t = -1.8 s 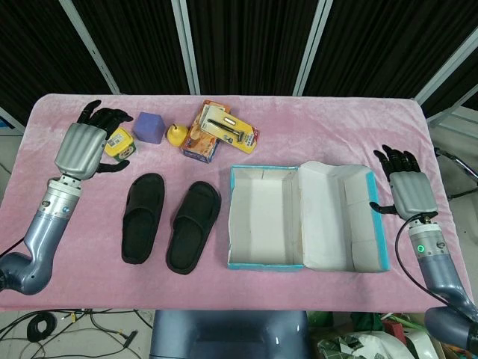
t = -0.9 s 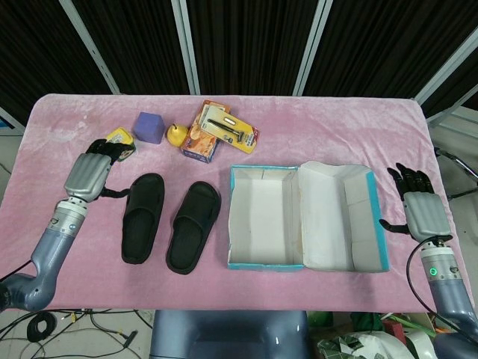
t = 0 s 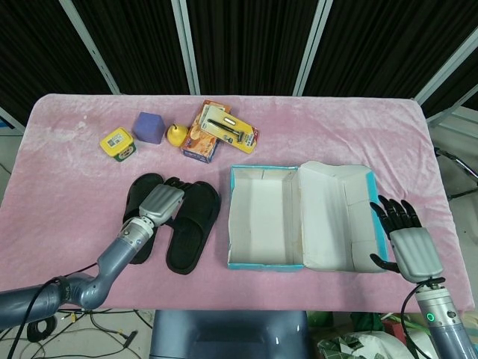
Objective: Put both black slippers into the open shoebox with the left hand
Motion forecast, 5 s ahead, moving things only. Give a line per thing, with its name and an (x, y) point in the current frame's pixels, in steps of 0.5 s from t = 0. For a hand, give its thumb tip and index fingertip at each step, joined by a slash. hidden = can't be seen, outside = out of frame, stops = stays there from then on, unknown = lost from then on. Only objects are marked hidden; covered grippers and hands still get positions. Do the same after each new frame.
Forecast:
black slipper: (193, 227) (193, 227) (193, 227) (194, 225) (210, 208) (250, 195) (275, 204) (283, 217) (280, 221) (277, 217) (278, 216)
left robot hand: (181, 227)/(194, 186) (188, 224)/(200, 186) (191, 222)/(203, 187) (189, 217)/(200, 184) (202, 201)/(212, 164) (239, 191)/(251, 151) (265, 201)/(279, 163) (273, 212)/(288, 176) (271, 217)/(285, 181) (269, 218)/(285, 178) (265, 218)/(284, 173)
right robot hand: (370, 254)/(370, 203) (373, 253)/(374, 202) (375, 253)/(377, 201) (376, 253)/(378, 200) (376, 254)/(377, 201) (377, 255)/(378, 202) (380, 255)/(382, 202) stops

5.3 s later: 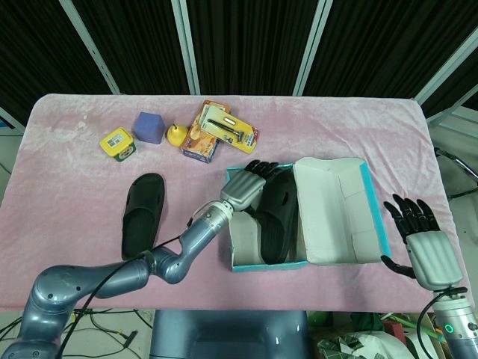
black slipper: (143, 218) (143, 218) (143, 218) (143, 218) (143, 218) (143, 219) (150, 224) (174, 216) (218, 204) (244, 204) (244, 208)
left robot hand: (263, 219)/(284, 171) (236, 209)/(255, 164) (165, 210)/(174, 162) (151, 218)/(164, 174) (143, 219)/(153, 177) (139, 216)/(149, 178) (147, 215)/(158, 184) (164, 210)/(172, 175) (205, 203)/(213, 163) (232, 203)/(240, 164) (233, 207)/(244, 169)
right robot hand: (381, 256)/(384, 202) (379, 254)/(381, 200) (373, 254)/(374, 200) (374, 253)/(376, 200) (373, 252)/(375, 199) (374, 251)/(377, 198) (375, 251)/(377, 198) (372, 252)/(374, 199) (375, 253)/(377, 200) (379, 253)/(382, 199) (380, 253)/(383, 200)

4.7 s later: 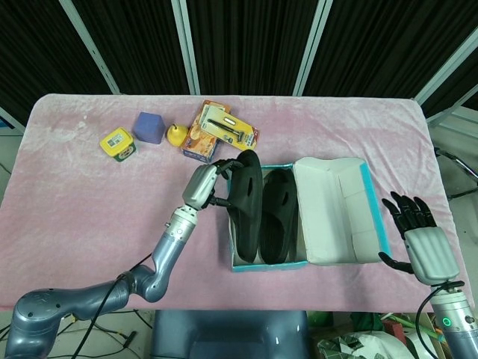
black slipper: (246, 205) (244, 210) (243, 213) stops
left robot hand: (233, 205)/(243, 165) (233, 209)/(244, 172) (233, 212)/(245, 176) (232, 216)/(244, 173) (236, 216)/(245, 167) (245, 214)/(249, 165) (259, 221)/(259, 175) (265, 227)/(263, 183) (256, 225)/(250, 183) (210, 212)/(204, 167) (121, 225)/(113, 179)
right robot hand: (379, 253)/(382, 199) (380, 254)/(384, 200) (381, 255)/(386, 201) (381, 255)/(385, 201) (381, 255)/(384, 201) (380, 255)/(384, 201) (382, 255)/(387, 201) (383, 255)/(388, 201) (383, 256)/(388, 202) (389, 253)/(397, 199) (400, 252)/(413, 199)

